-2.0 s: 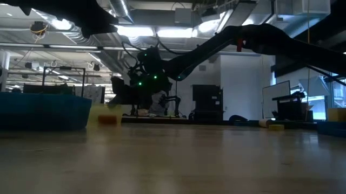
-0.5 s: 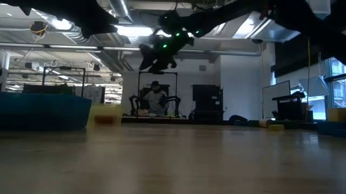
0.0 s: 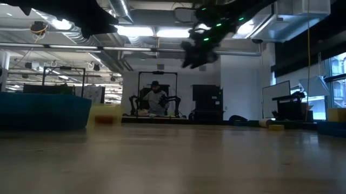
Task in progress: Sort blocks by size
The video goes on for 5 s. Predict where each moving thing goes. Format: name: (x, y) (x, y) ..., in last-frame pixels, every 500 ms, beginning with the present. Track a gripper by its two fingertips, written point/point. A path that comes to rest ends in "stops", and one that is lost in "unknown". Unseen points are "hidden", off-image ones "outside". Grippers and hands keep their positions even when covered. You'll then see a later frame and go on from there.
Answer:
tan wooden cylinder block: (265, 123) (265, 123) (265, 123) (265, 123) (262, 124) (258, 123) (219, 106) (178, 89) (148, 86) (121, 90) (114, 100)
robot's right gripper: (184, 67)/(192, 68) (233, 77)/(242, 77) (250, 101)/(262, 101) (259, 120)/(271, 117) (260, 128)/(270, 125) (259, 128)/(266, 126) (211, 109)/(216, 111) (173, 83)/(178, 87) (140, 79)/(145, 84) (114, 84)/(119, 88) (112, 97)/(119, 101)

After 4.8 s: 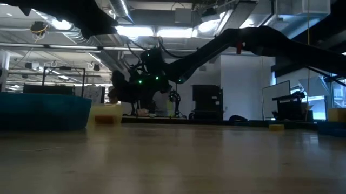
robot's left gripper: (117, 32)/(117, 26) (117, 32)/(117, 26) (116, 33)/(117, 27) (116, 38)/(115, 31) (120, 47)/(117, 40) (114, 67)/(112, 61) (113, 69)/(110, 63) stops
robot's right gripper: (110, 94)/(115, 97) (112, 97)/(119, 100) (124, 71)/(129, 75) (176, 45)/(180, 48) (225, 37)/(228, 40) (289, 61)/(298, 63) (342, 82)/outside outside outside outside outside

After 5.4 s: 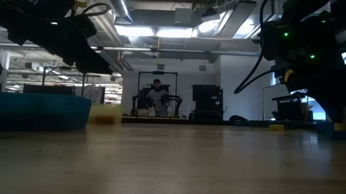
long yellow block: (341, 119) (299, 102) (238, 82) (174, 79) (133, 77) (115, 86) hidden hidden hidden hidden hidden
robot's left gripper: (111, 73)/(108, 67) (111, 72)/(108, 67) (115, 61)/(112, 54) (115, 25)/(111, 15) (113, 21)/(112, 13) (113, 24)/(113, 16) (113, 26)/(113, 18) (113, 28)/(113, 21) (111, 50)/(112, 44) (110, 60)/(109, 55) (109, 59)/(107, 53)
robot's right gripper: (342, 123)/outside (328, 115)/(337, 113) (231, 79)/(237, 83) (171, 74)/(176, 78) (131, 73)/(136, 75) (110, 82)/(116, 83) (111, 94)/(118, 96) (118, 77)/(126, 80) (158, 46)/(163, 51) (211, 24)/(215, 31) (313, 50)/(308, 53)

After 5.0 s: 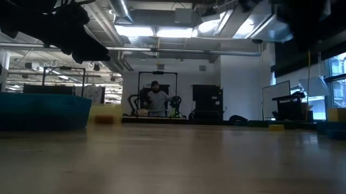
yellow cube block: hidden hidden hidden hidden hidden hidden (174, 69) (112, 63) (88, 79) (63, 94) (44, 107)
robot's left gripper: (109, 59)/(107, 53) (110, 58)/(108, 52) (110, 56)/(109, 51) (106, 64)/(105, 58) (107, 62)/(106, 55) (107, 61)/(107, 54) (110, 51)/(109, 43) (111, 21)/(110, 11) stops
robot's right gripper: (313, 50)/(308, 53) outside outside outside outside (289, 88)/(286, 88) (170, 62)/(170, 63) (104, 56)/(106, 56) (62, 62)/(65, 62) (41, 82)/(46, 83) (44, 73)/(57, 73)

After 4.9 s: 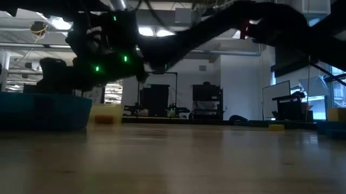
large blue block: (332, 128) (332, 128) (332, 128) (332, 128) (332, 128) (331, 128) (329, 128) (328, 128) (303, 122) (245, 102) (167, 77)
robot's left gripper: (110, 21)/(109, 11) (110, 22)/(108, 12) (109, 29)/(107, 19) (111, 61)/(110, 53) (104, 77)/(103, 70) (104, 76)/(102, 70) (105, 76)/(102, 70) (104, 77)/(102, 71) (104, 77)/(102, 71) (104, 77)/(102, 70) (109, 52)/(106, 42)
robot's right gripper: (40, 82)/(54, 82) (71, 59)/(79, 58) (169, 78)/(172, 77) (266, 79)/(268, 77) (306, 88)/(312, 84) (323, 117)/(336, 108) (332, 130)/(344, 121) (322, 137)/(333, 129) (320, 135)/(321, 134) (232, 109)/(234, 110) (159, 74)/(160, 75)

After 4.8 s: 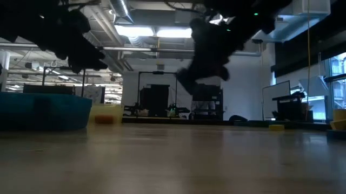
large blue block: (189, 81) (135, 70) (97, 80) (58, 90) hidden hidden hidden hidden hidden hidden hidden
robot's left gripper: (106, 67)/(104, 58) (110, 27)/(106, 14) (107, 15)/(103, 1) (107, 16)/(103, 2) (107, 16)/(102, 2) (107, 19)/(102, 6) (109, 27)/(105, 15) (107, 60)/(104, 51) stops
robot's right gripper: (182, 81)/(183, 83) (129, 67)/(131, 69) (74, 58)/(76, 59) (61, 77)/(68, 82) (91, 66)/(101, 74) (176, 72)/(180, 73) (251, 79)/(255, 80) (311, 94)/(313, 91) (327, 107)/(334, 100) (337, 121)/(343, 113) outside

